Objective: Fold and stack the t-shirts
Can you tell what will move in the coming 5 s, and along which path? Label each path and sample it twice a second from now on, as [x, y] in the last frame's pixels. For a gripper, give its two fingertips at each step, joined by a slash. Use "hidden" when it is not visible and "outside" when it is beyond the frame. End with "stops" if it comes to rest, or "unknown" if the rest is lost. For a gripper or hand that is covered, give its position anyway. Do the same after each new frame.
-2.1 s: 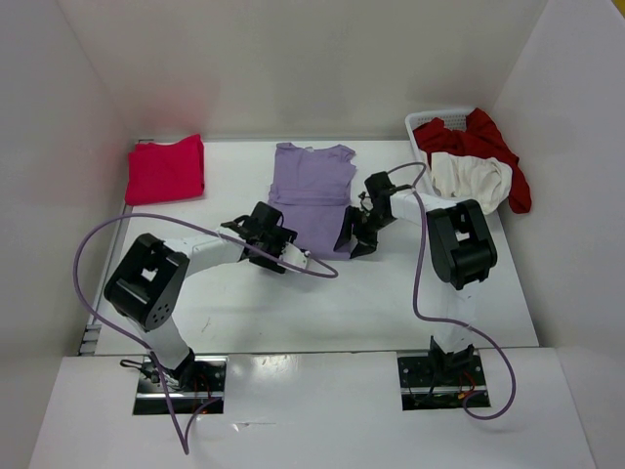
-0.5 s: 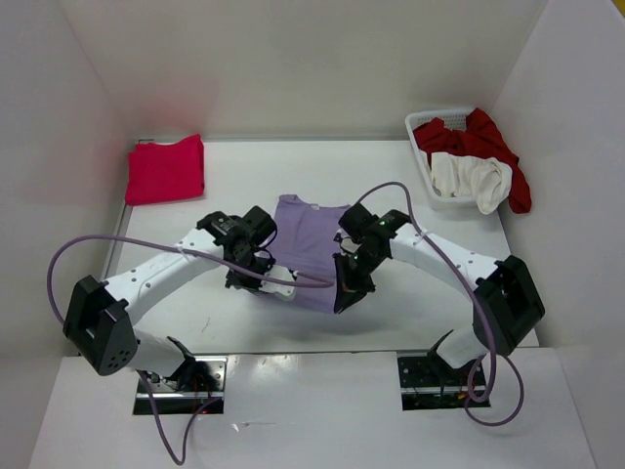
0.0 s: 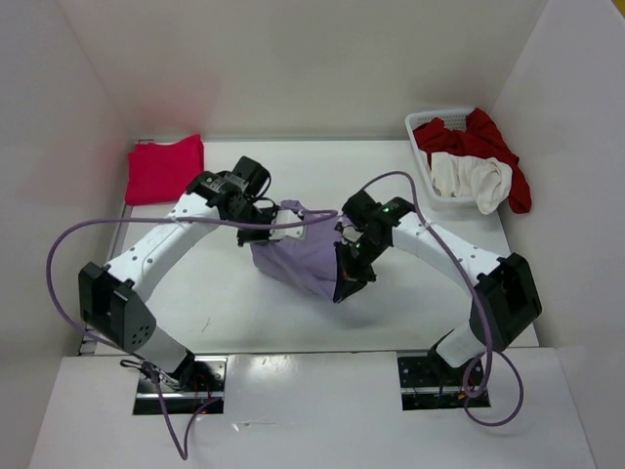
purple t-shirt: [301, 250] [311, 250] [312, 236] [312, 236] [315, 235] [319, 228] stops
robot's left gripper: [265, 244]/[265, 244] [282, 217]/[282, 217] [284, 194]/[284, 194] [286, 194]/[286, 195] [285, 189]/[288, 197] [278, 165]/[285, 180] [295, 192]/[299, 205] [297, 186]/[303, 197] [288, 174]/[296, 186] [274, 157]/[291, 175] [271, 213]/[288, 225]
robot's right gripper: [337, 300]/[337, 300] [355, 257]/[355, 257] [354, 223]/[354, 223] [355, 219]/[355, 219] [357, 212]/[358, 213] [364, 186]/[365, 186] [353, 211]/[353, 211] [360, 191]/[360, 191] [357, 214]/[357, 214] [361, 211]/[362, 211] [363, 211]/[368, 213]

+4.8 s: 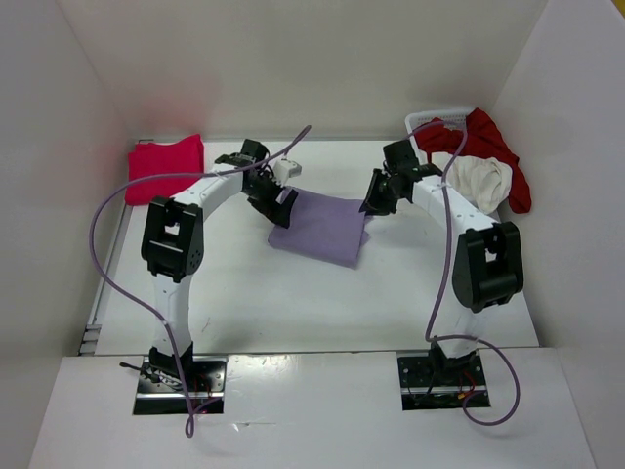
purple t-shirt: [319, 228] [321, 228] [341, 235] [336, 231] [282, 196] [236, 171] [204, 160] [190, 158] [187, 150] [183, 149] [174, 157]
robot's left gripper: [271, 211]/[288, 225] [283, 222]/[297, 229] [305, 239]/[307, 240] [300, 231]/[300, 231] [249, 175]/[249, 175] [211, 136]/[211, 136] [175, 134]/[175, 134] [157, 131]/[157, 131] [163, 112]/[163, 112] [162, 122]/[162, 122] [143, 137]/[148, 140]
robot's right gripper: [361, 210]/[366, 212] [367, 213]/[373, 215] [378, 204]/[383, 207] [387, 201]/[393, 204] [387, 202]/[392, 205] [391, 206]/[396, 210] stops

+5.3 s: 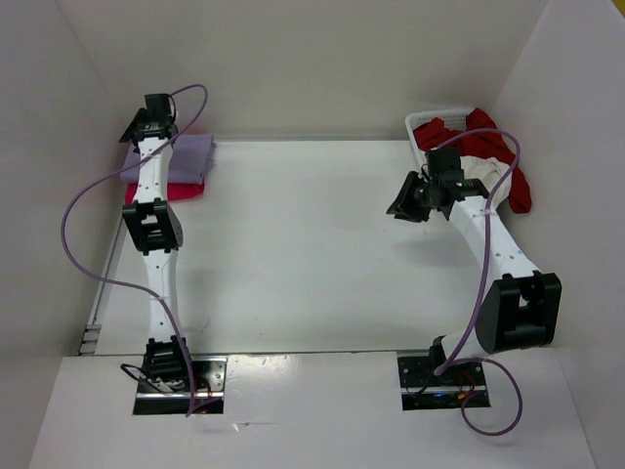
white t-shirt: [472, 180] [472, 180] [472, 180] [470, 180] [444, 189] [418, 198] [392, 208] [367, 272] [363, 276] stops
robot's left gripper: [121, 140]/[134, 149] [140, 142]/[158, 151] [220, 109]/[234, 127] [264, 164]/[272, 177] [267, 185]/[280, 198] [272, 187]/[289, 207] [230, 160]/[255, 179] [228, 164]/[252, 186] [300, 233]/[307, 262] [326, 304]/[323, 333] [342, 327]/[341, 333]
robot's right gripper: [389, 211]/[395, 215] [394, 195]/[406, 200] [472, 142]/[499, 158] [481, 182]/[493, 189] [474, 167]/[474, 167] [447, 30]/[447, 30] [437, 27]/[437, 27] [322, 141]/[353, 145] [383, 164]/[419, 173] [409, 215]/[440, 232] [410, 228]/[437, 247]

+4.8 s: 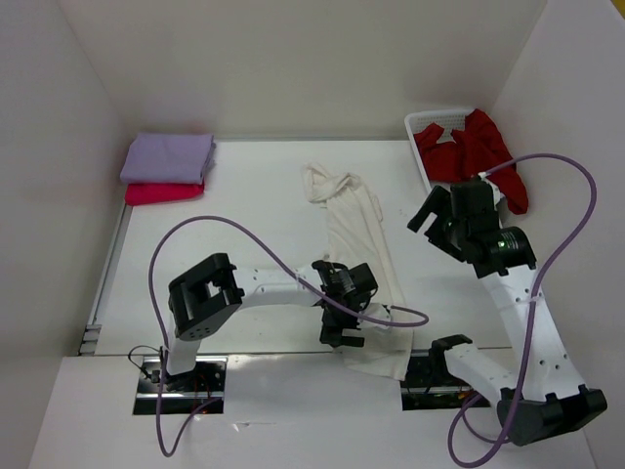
white t-shirt: [363, 276] [363, 276] [332, 255] [300, 234] [271, 216] [276, 216] [321, 214] [327, 228] [324, 228] [320, 226] [313, 164]
robot's left gripper: [341, 316]/[335, 346] [336, 324]/[336, 324] [216, 171]/[216, 171] [230, 195]/[248, 216] [185, 278]/[204, 296] [185, 286]/[185, 286] [186, 222]/[186, 222] [199, 245]/[199, 245] [190, 245]/[190, 245] [192, 247]/[192, 247] [174, 98]/[174, 98]
robot's right gripper: [412, 223]/[441, 242] [407, 230]/[433, 248] [383, 219]/[406, 234] [367, 210]/[386, 219] [345, 206]/[367, 215] [348, 210]/[348, 210] [380, 193]/[380, 193] [359, 194]/[386, 200] [384, 268]/[409, 282] [395, 277]/[395, 277] [401, 112]/[401, 112]

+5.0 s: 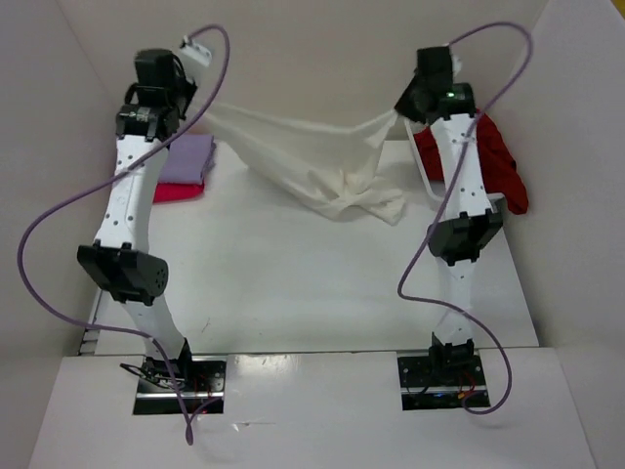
white t-shirt: [312, 163] [302, 174] [308, 174] [334, 173] [401, 206] [423, 236] [410, 238] [415, 244] [415, 244] [404, 239] [357, 212]
robot's left gripper: [173, 97]/[173, 97] [176, 147]/[176, 147] [172, 238]/[172, 238] [83, 81]/[83, 81] [83, 105]/[84, 105] [275, 217]/[283, 238] [317, 220]/[326, 243] [358, 266]/[362, 289] [372, 255]/[377, 272] [354, 253]/[354, 253] [254, 162]/[254, 162]
robot's right gripper: [401, 111]/[401, 111] [401, 110]/[401, 110] [388, 255]/[388, 255] [526, 139]/[526, 139] [496, 77]/[496, 77] [422, 107]/[422, 107] [456, 135]/[456, 135] [462, 145]/[462, 145] [460, 149]/[460, 149] [464, 146]/[464, 146] [482, 106]/[482, 106]

